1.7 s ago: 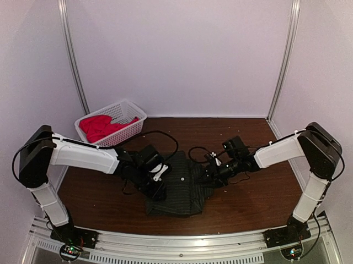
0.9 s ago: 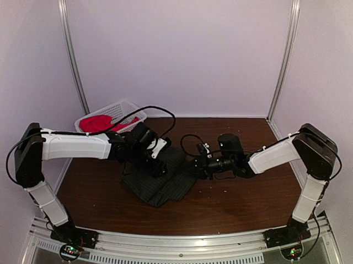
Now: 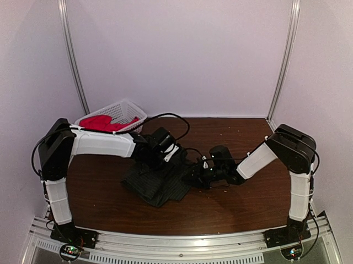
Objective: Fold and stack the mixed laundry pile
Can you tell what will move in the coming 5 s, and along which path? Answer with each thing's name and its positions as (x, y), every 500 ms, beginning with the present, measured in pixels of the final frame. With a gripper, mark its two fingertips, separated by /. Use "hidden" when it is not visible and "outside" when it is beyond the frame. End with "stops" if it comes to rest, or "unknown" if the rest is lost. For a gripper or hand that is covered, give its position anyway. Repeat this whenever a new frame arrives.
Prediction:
dark pinstriped shirt: (159, 176) (163, 177) (165, 178) (166, 179) (168, 179) (169, 179) (176, 178) (185, 174) (185, 174) (185, 174) (181, 172)
left gripper: (162, 168)/(168, 166) (173, 171)/(177, 169) (180, 175)/(183, 173) (181, 178)/(185, 175) (169, 163)/(174, 159) (154, 171)/(159, 169) (156, 174)/(160, 171) (168, 159)/(172, 155) (168, 162)/(174, 157) (168, 159)/(173, 155) (159, 171)/(164, 168)
right gripper: (182, 178)/(185, 183) (184, 178)/(187, 183) (187, 177)/(189, 183) (192, 173)/(196, 179) (188, 158)/(197, 166) (183, 164)/(192, 171) (185, 161)/(194, 168) (184, 150)/(192, 158) (181, 176)/(188, 184) (186, 164)/(195, 173) (184, 157)/(193, 163)

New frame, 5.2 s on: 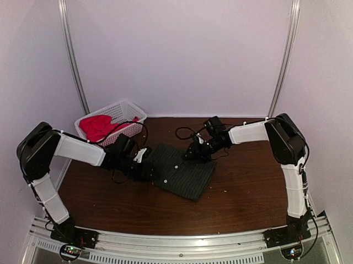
dark pinstriped shirt: (180, 172) (180, 172) (180, 172) (180, 173) (180, 173) (181, 174) (182, 174) (200, 169) (270, 130) (218, 158) (178, 171)
left gripper: (155, 179)/(160, 176) (174, 196)/(182, 191) (184, 205)/(193, 202) (191, 206)/(199, 203) (194, 200)/(202, 196) (193, 198)/(200, 194) (190, 199)/(198, 195) (185, 189)/(194, 183) (160, 185)/(172, 173) (142, 177)/(151, 163) (125, 167)/(130, 155)
right gripper: (183, 158)/(191, 162) (207, 152)/(215, 162) (219, 161)/(226, 175) (214, 172)/(220, 186) (206, 174)/(210, 187) (204, 173)/(206, 185) (206, 172)/(208, 182) (216, 166)/(219, 168) (266, 121)/(269, 123) (200, 162)/(203, 163) (172, 174)/(176, 175)

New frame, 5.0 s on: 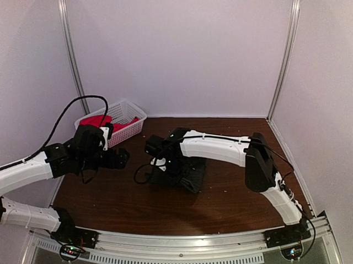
dark pinstriped shirt: (178, 170) (177, 175) (177, 177) (180, 186) (181, 187) (181, 187) (181, 186) (181, 184) (177, 178) (177, 177) (171, 175)
left gripper: (125, 167)/(130, 155) (131, 175)/(135, 168) (155, 189)/(161, 185) (149, 170)/(155, 166) (151, 181)/(157, 178) (154, 188)/(158, 185) (155, 184)/(157, 183) (151, 179)/(154, 178) (145, 174)/(147, 172) (147, 173)/(150, 171) (147, 163)/(152, 160)
right gripper: (173, 176)/(176, 177) (166, 146)/(173, 150) (189, 160)/(194, 163) (197, 159)/(203, 162) (209, 171)/(214, 174) (210, 176)/(213, 179) (208, 171)/(210, 172) (207, 161)/(209, 162) (200, 153)/(201, 154) (199, 162)/(203, 165) (210, 175)/(218, 180)

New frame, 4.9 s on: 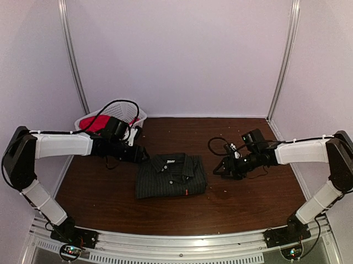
dark pinstriped shirt: (171, 175) (170, 175) (170, 176) (172, 177) (172, 177) (177, 177) (179, 177) (179, 177) (179, 177) (180, 175) (192, 172)
left gripper: (145, 161)/(150, 157) (152, 170)/(158, 166) (158, 174)/(163, 170) (156, 169)/(161, 165) (147, 179)/(152, 175) (147, 178)/(152, 174) (148, 174)/(153, 171) (152, 171)/(157, 168) (156, 170)/(161, 166) (162, 171)/(167, 168) (158, 149)/(163, 145)
right gripper: (213, 173)/(222, 178) (203, 182)/(209, 187) (201, 189)/(207, 193) (201, 184)/(207, 187) (189, 183)/(194, 187) (197, 176)/(202, 180) (199, 174)/(204, 178) (189, 171)/(196, 175) (177, 163)/(184, 168) (180, 168)/(186, 172) (194, 150)/(200, 152)

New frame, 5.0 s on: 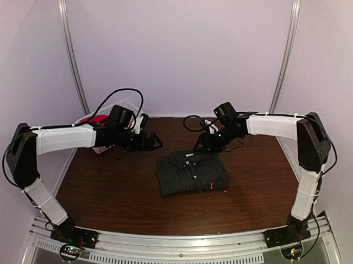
dark pinstriped shirt: (192, 172) (192, 172) (208, 159) (228, 153) (233, 155) (235, 149) (238, 140) (241, 134) (244, 129) stops
red garment: (105, 128) (105, 128) (105, 128) (105, 128) (105, 128) (105, 128) (105, 128) (105, 128) (105, 129) (108, 120) (112, 107)
left gripper: (158, 149)/(163, 145) (139, 148)/(144, 143) (132, 148)/(136, 143) (130, 147)/(134, 142) (130, 145)/(134, 141) (128, 144)/(133, 139) (126, 141)/(131, 137) (119, 135)/(123, 130) (108, 126)/(113, 122) (112, 108)/(116, 105) (121, 88)/(124, 85)
right gripper: (194, 150)/(200, 152) (184, 179)/(192, 180) (207, 163)/(213, 165) (228, 156)/(233, 157) (228, 155)/(237, 157) (226, 153)/(236, 156) (225, 149)/(235, 153) (227, 145)/(237, 148) (231, 139)/(241, 142) (237, 131)/(248, 136) (244, 121)/(256, 129)

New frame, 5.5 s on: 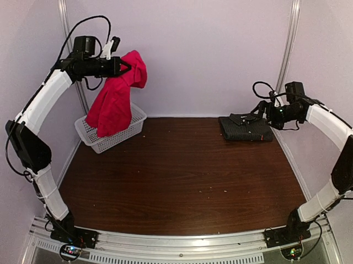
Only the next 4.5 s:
red garment: (116, 96) (143, 122) (162, 154) (175, 168) (186, 170) (199, 171) (211, 172) (208, 167) (213, 156) (210, 139)
left gripper: (130, 68)/(131, 67) (146, 105)/(149, 103) (150, 151)/(156, 147) (152, 166)/(159, 161) (151, 158)/(158, 153) (160, 157)/(166, 152) (194, 169)/(202, 162) (198, 158)/(202, 154) (179, 133)/(181, 131) (144, 109)/(146, 106)
right gripper: (251, 112)/(264, 123) (233, 136)/(246, 143) (212, 162)/(226, 165) (203, 169)/(214, 169) (209, 155)/(215, 156) (214, 144)/(215, 146) (213, 143)/(214, 145) (216, 132)/(218, 134) (236, 105)/(237, 107) (260, 73)/(261, 75)

